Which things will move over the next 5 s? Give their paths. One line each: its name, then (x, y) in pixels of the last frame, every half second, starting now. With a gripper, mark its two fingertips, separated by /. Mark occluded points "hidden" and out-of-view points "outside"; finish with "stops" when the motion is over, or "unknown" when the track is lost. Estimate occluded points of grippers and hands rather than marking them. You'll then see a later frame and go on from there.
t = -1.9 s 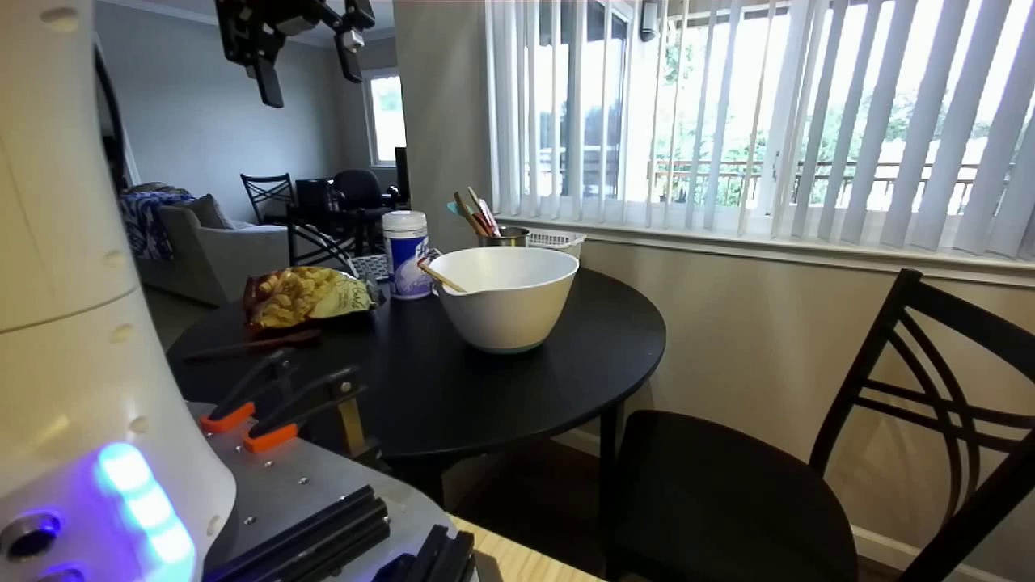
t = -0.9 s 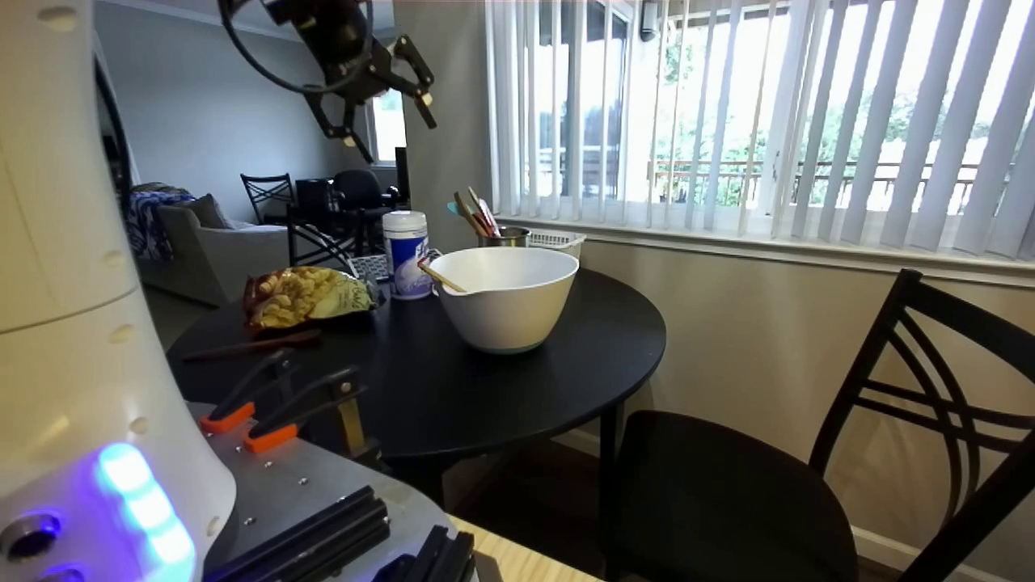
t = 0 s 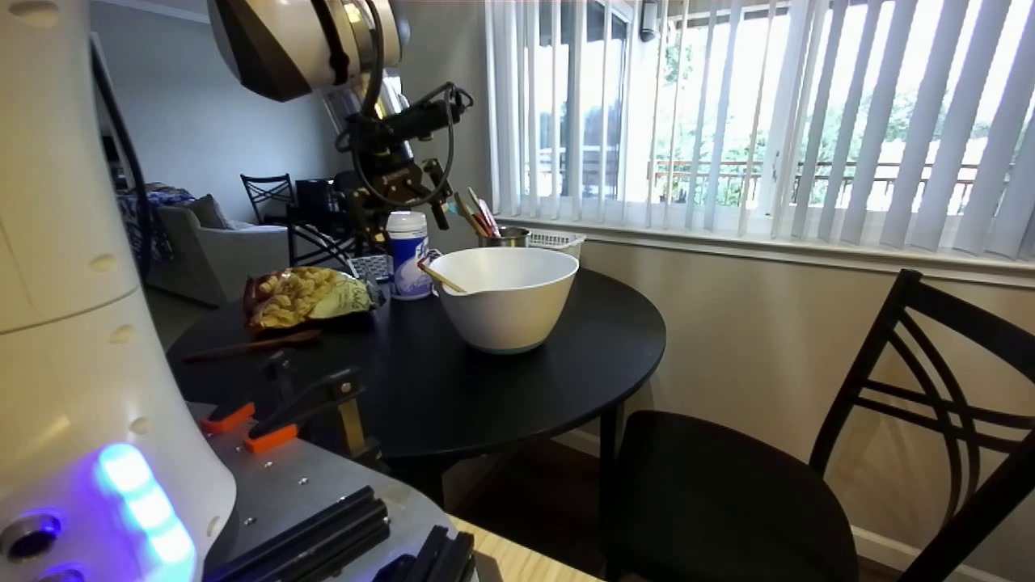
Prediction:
gripper: (442, 230)/(395, 254) (439, 232)/(393, 256) (438, 231)/(391, 256) (431, 236)/(383, 261) (443, 238)/(399, 266) (459, 275)/(417, 303) (461, 271)/(421, 300) (462, 260)/(421, 291) (461, 249)/(422, 279) (451, 257)/(432, 273) (445, 262)/(438, 269)

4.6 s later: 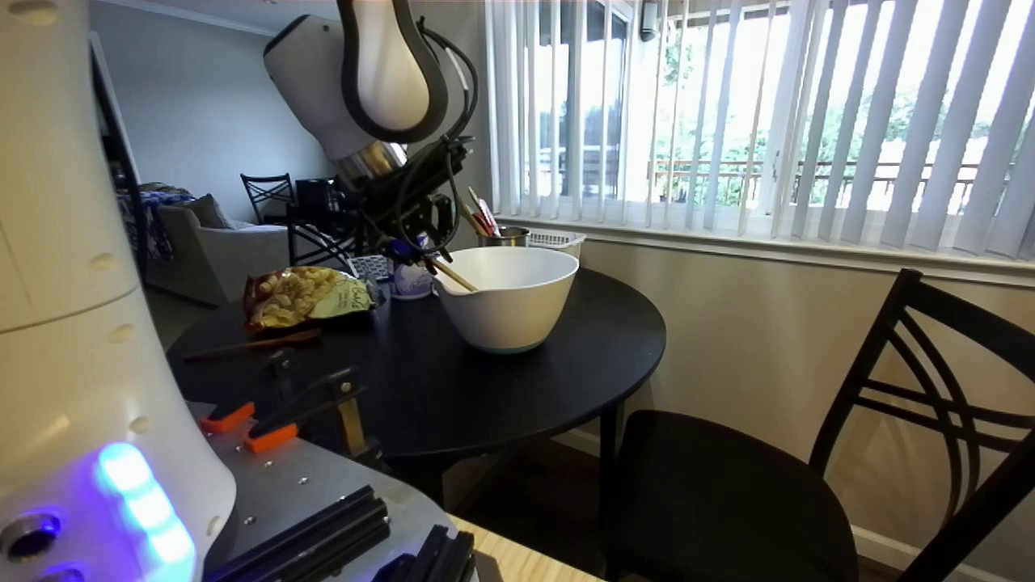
wooden slotted spoon: (482, 294) (483, 294) (481, 290) (492, 282) (497, 278) (499, 276) (502, 272) (506, 253) (509, 234) (484, 246) (459, 257)
gripper: (449, 260)/(434, 272) (446, 262)/(438, 268) (445, 250)/(438, 256) (463, 227)/(456, 232) (475, 225)/(468, 230) (479, 217)/(468, 224) (475, 219)/(471, 223) (474, 213)/(469, 216) (478, 171)/(473, 174) (477, 175)/(472, 177) (439, 200)/(435, 202)

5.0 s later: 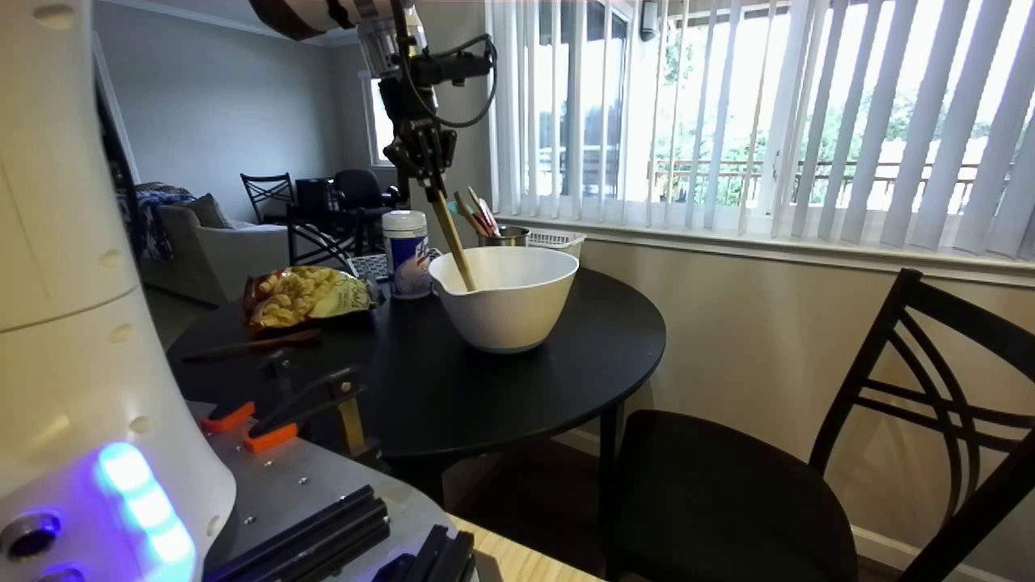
wooden slotted spoon: (459, 257) (458, 262) (456, 267) (460, 272) (491, 270) (490, 271) (493, 268) (496, 267) (494, 269) (489, 270) (479, 270)
gripper: (439, 200)/(435, 202) (412, 203)/(408, 204) (413, 207)/(409, 209) (430, 208)/(427, 210) (461, 209)/(458, 212) (459, 217)/(456, 219) (471, 213)/(467, 216) (480, 213)/(475, 216) (484, 214)/(480, 216) (479, 214)/(475, 216) (463, 212)/(459, 213)

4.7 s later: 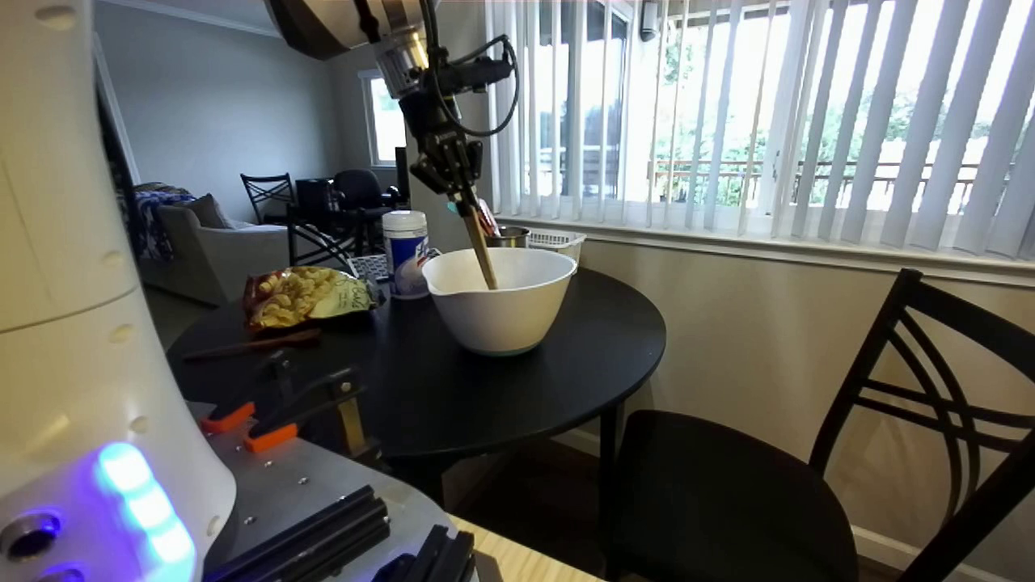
wooden slotted spoon: (487, 270) (471, 271) (456, 272) (446, 278) (440, 283) (441, 280) (453, 273) (454, 271) (454, 270) (489, 264) (505, 261)
gripper: (473, 214)/(469, 216) (458, 211)/(454, 213) (429, 214)/(426, 216) (406, 223)/(402, 225) (397, 228)/(393, 230) (400, 226)/(396, 228) (425, 213)/(420, 215) (432, 207)/(427, 208) (439, 199)/(434, 199) (480, 186)/(476, 187) (480, 189)/(475, 190)

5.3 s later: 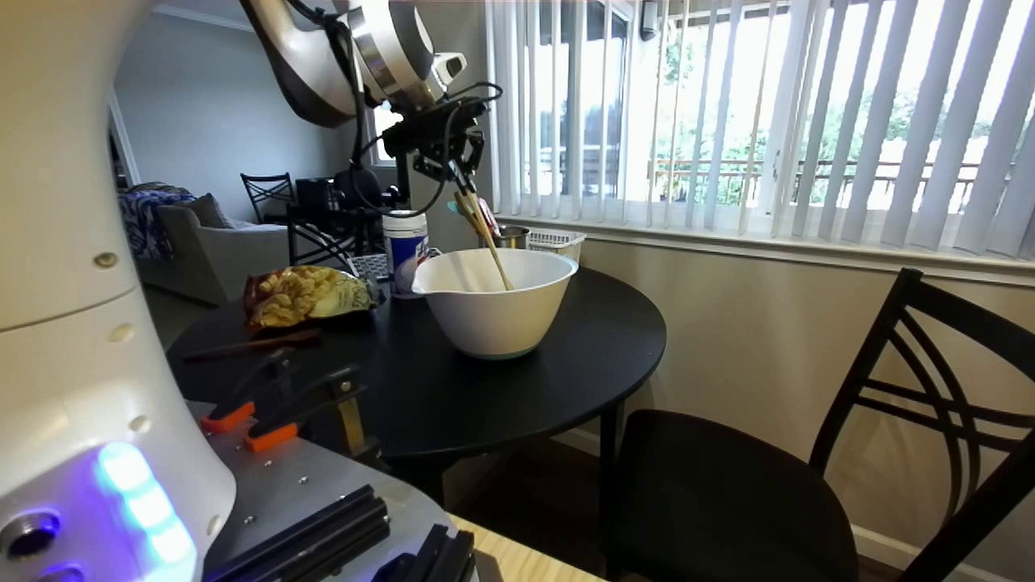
wooden slotted spoon: (496, 260) (496, 261) (496, 270) (501, 268) (498, 219) (414, 176) (493, 149) (529, 168) (515, 195) (522, 212) (538, 243)
gripper: (471, 192)/(466, 194) (472, 192)/(467, 195) (469, 213)/(464, 215) (479, 211)/(474, 215) (489, 132)/(484, 134) (416, 85)/(411, 84) (503, 52)/(499, 51) (544, 76)/(541, 75) (525, 113)/(522, 113) (534, 137)/(531, 137) (556, 177)/(553, 177)

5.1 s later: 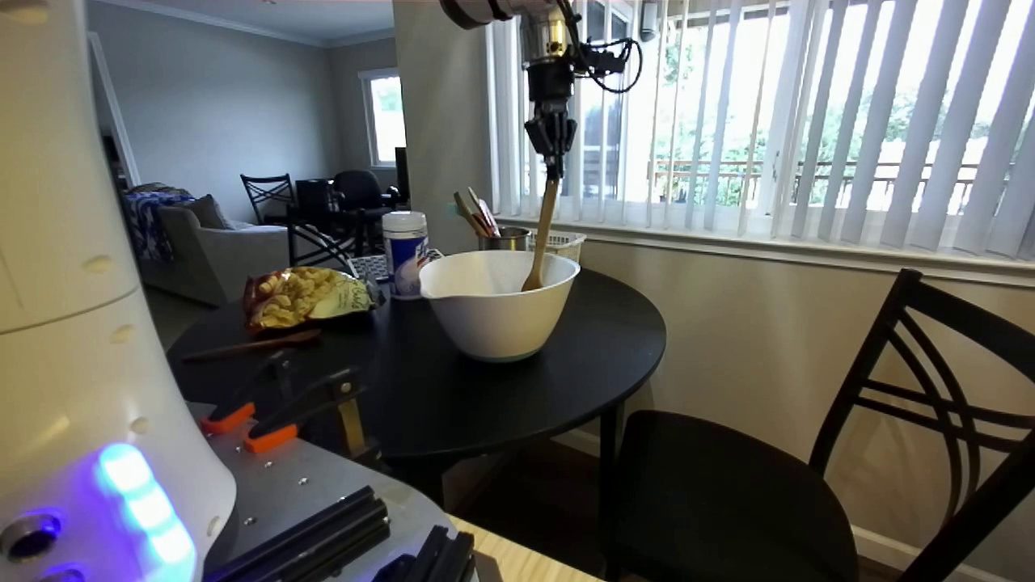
wooden slotted spoon: (540, 247) (549, 247) (551, 246) (519, 238) (526, 233) (518, 243) (510, 253) (499, 259) (483, 253) (484, 251) (507, 253)
gripper: (557, 179)/(555, 179) (580, 178)/(577, 178) (579, 171)/(577, 171) (543, 161)/(542, 161) (555, 150)/(555, 149) (536, 151)/(536, 150) (542, 193)/(541, 193) (508, 197)/(507, 197) (484, 178)/(482, 178) (489, 183)/(488, 184) (511, 186)/(509, 187)

